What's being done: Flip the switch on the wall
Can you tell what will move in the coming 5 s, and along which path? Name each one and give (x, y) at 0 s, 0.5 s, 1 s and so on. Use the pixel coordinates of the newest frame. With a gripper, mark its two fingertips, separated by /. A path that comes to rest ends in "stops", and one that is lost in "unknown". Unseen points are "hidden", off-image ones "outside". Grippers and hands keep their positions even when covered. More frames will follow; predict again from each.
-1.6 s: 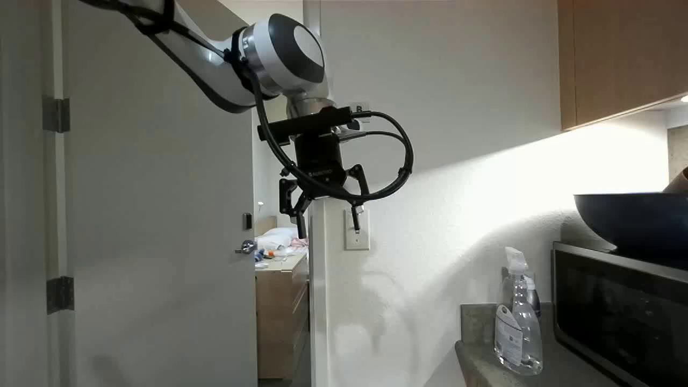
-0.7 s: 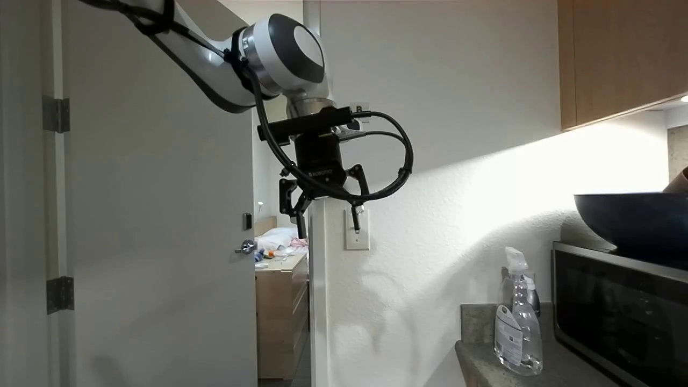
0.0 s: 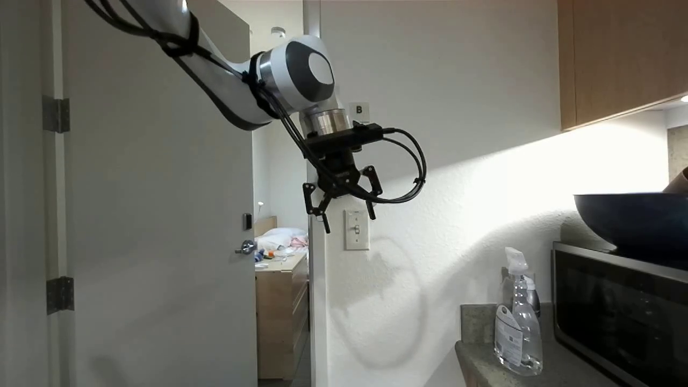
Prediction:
gripper: (372, 219)/(331, 232) (373, 210)/(336, 225) (366, 187)/(338, 204) (364, 200)/(337, 216) (367, 218)/(340, 232) (371, 216)/(345, 231) (373, 218)/(346, 233) (366, 226)/(339, 240) (363, 229)/(336, 242) (363, 229)/(336, 242) (353, 225)/(323, 236)

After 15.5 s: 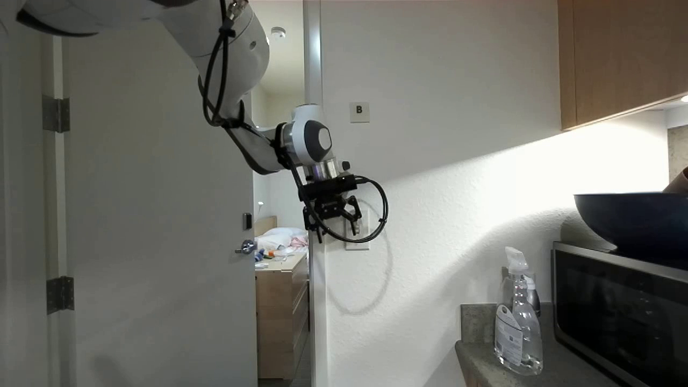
gripper: (353, 235)/(323, 242) (350, 247)/(318, 252) (346, 236)/(315, 241) (352, 232)/(322, 238) (353, 232)/(324, 238) (356, 228)/(327, 236) stops

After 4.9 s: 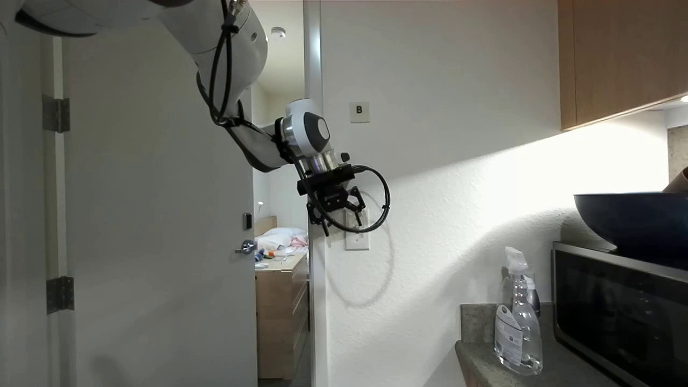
gripper: (360, 226)/(330, 235) (356, 226)/(326, 234) (356, 224)/(327, 233) (364, 226)/(334, 235) (368, 232)/(338, 241) (371, 230)/(341, 240) (367, 229)/(346, 236) (364, 232)/(349, 236) (365, 232)/(355, 235) (361, 234)/(358, 235) (361, 240)/(358, 241)

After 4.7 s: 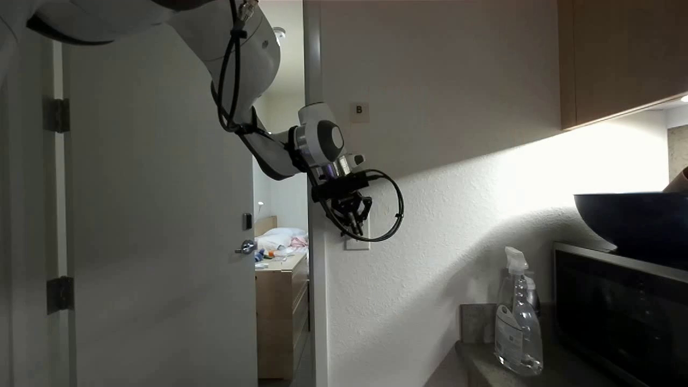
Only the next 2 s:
gripper: (361, 235)/(358, 236) (360, 243)/(359, 244) (362, 253)/(353, 255) stops

